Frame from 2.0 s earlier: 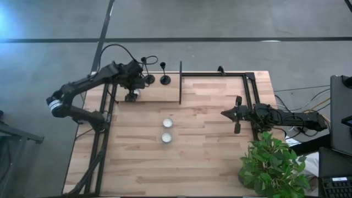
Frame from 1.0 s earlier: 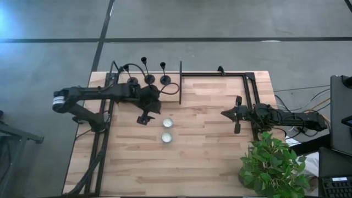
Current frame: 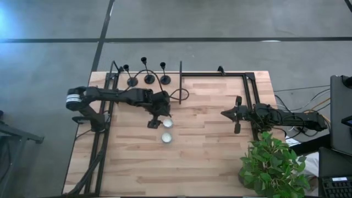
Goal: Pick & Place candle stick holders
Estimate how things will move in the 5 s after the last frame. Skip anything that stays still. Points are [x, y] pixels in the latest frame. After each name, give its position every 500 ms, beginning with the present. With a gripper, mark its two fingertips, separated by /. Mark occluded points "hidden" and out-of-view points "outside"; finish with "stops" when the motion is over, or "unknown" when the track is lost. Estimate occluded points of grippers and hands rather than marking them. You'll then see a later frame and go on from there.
robot's left gripper: [166, 111]/[163, 122] [171, 118]/[165, 128] [173, 116]/[166, 126] [173, 117]/[167, 127] [174, 117]/[168, 127] [175, 116]/[169, 125] [176, 117]/[169, 126] [175, 117]/[170, 126] [175, 117]/[171, 126] [172, 113]/[169, 123] [165, 102]/[166, 113]

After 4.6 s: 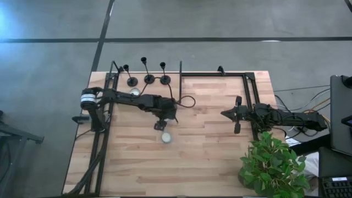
robot's left gripper: [170, 112]/[168, 122] [163, 100]/[165, 110] [155, 92]/[161, 100] [149, 89]/[156, 95] [146, 86]/[153, 93] [147, 84]/[153, 92] [148, 86]/[153, 94] [147, 87]/[152, 95] stops

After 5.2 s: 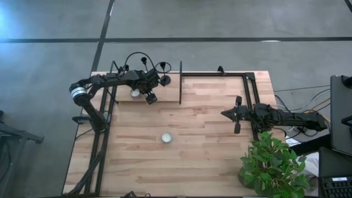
robot's left gripper: [147, 88]/[153, 97] [147, 88]/[152, 97] [147, 88]/[153, 98] [146, 86]/[152, 96] [145, 83]/[151, 94] [152, 86]/[157, 98] [160, 99]/[162, 114] [164, 125]/[161, 140] [169, 129]/[166, 144] [170, 131]/[167, 145] [172, 132]/[169, 146]

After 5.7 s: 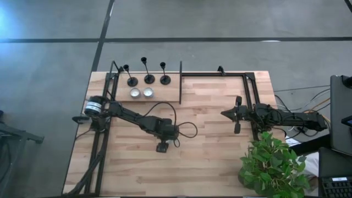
white tealight in glass holder: [167, 138] [165, 136] hidden hidden [168, 97] [164, 91] stops
robot's left gripper: [172, 133]/[170, 144] [170, 132]/[168, 142] [174, 125]/[173, 136] [172, 107]/[174, 117] [166, 91]/[171, 99] [162, 86]/[169, 93] [160, 86]/[167, 92] [160, 85]/[167, 92] [160, 86]/[167, 92] [162, 86]/[168, 93] [163, 88]/[167, 96]

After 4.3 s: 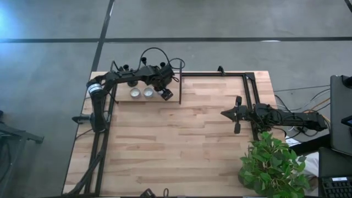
robot's left gripper: [161, 87]/[167, 94] [163, 86]/[168, 94] [163, 89]/[167, 97] [163, 88]/[167, 96] [163, 88]/[167, 96] [162, 88]/[167, 97] [164, 88]/[169, 98] [162, 88]/[168, 98] [163, 84]/[168, 95] [163, 79]/[168, 90] [162, 76]/[167, 87]

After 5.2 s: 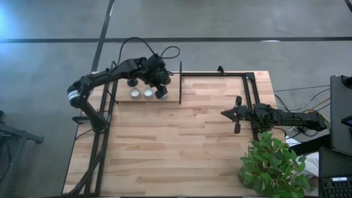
robot's left gripper: [162, 81]/[166, 90] [162, 88]/[162, 92] [153, 92]/[153, 97] [138, 100]/[137, 106] [133, 108]/[132, 114] [138, 118]/[137, 124] [138, 119]/[138, 125] [139, 115]/[139, 120] stops

